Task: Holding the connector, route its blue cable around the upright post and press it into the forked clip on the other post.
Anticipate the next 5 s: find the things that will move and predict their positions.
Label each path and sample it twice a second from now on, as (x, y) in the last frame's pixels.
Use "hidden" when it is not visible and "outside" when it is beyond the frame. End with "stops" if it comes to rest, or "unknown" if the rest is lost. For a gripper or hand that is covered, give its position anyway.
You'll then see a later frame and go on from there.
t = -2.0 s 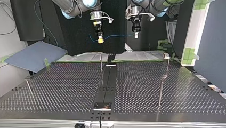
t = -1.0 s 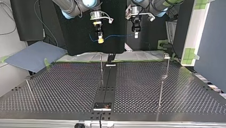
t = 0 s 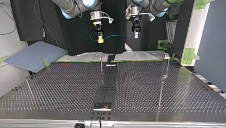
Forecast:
blue cable with connector: (123, 36) (124, 37) (126, 38) (127, 40) (127, 48) (128, 54) (130, 62) (138, 71) (149, 78) (152, 84) (154, 89)
robot's left gripper: (136, 37) (137, 36) (137, 34) (138, 39) (139, 49) (147, 53) (153, 62) (169, 71) (193, 84) (191, 92) (196, 97)
robot's right gripper: (101, 41) (106, 40) (107, 36) (107, 44) (107, 51) (106, 61) (105, 71) (108, 79) (110, 81) (114, 83) (115, 90)

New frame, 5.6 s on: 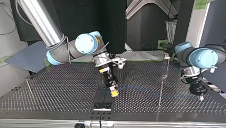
blue cable with connector: (156, 94) (151, 103) (148, 97) (145, 91) (143, 88) (142, 86) (141, 84) (139, 79) (138, 74) (136, 70) (134, 67)
robot's left gripper: (202, 99) (186, 99) (174, 96) (173, 95) stops
robot's right gripper: (115, 91) (116, 91) (114, 88) (116, 81) (115, 76) (110, 71) (105, 66) (104, 55) (102, 44) (96, 36) (90, 37)

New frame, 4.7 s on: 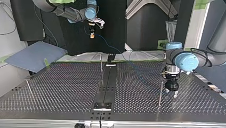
blue cable with connector: (135, 68) (133, 67) (132, 65) (132, 63) (132, 61) (132, 58) (132, 56) (133, 54) stops
robot's left gripper: (172, 94) (172, 94) (172, 94) (172, 94) (172, 94) (172, 92) (169, 89) (166, 86) (167, 83) (179, 81) (200, 88)
robot's right gripper: (93, 35) (88, 38) (87, 40) (89, 40) (86, 44) (84, 48) stops

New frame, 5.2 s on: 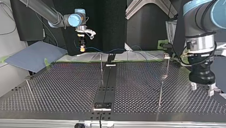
robot's left gripper: (204, 91) (182, 84) (163, 73) (160, 64) (168, 57) (169, 57) (170, 62) (172, 67) (163, 72) (154, 73) (153, 78)

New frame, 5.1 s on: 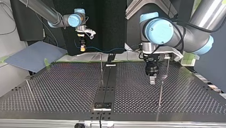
blue cable with connector: (133, 54) (132, 55) (130, 59) (129, 65) (127, 69) (127, 69) (127, 69) (127, 68) (127, 66) stops
robot's left gripper: (153, 80) (157, 89) (154, 94) (157, 105) (154, 107) (151, 96) (146, 89) (141, 77) (138, 70) (134, 65) (129, 63)

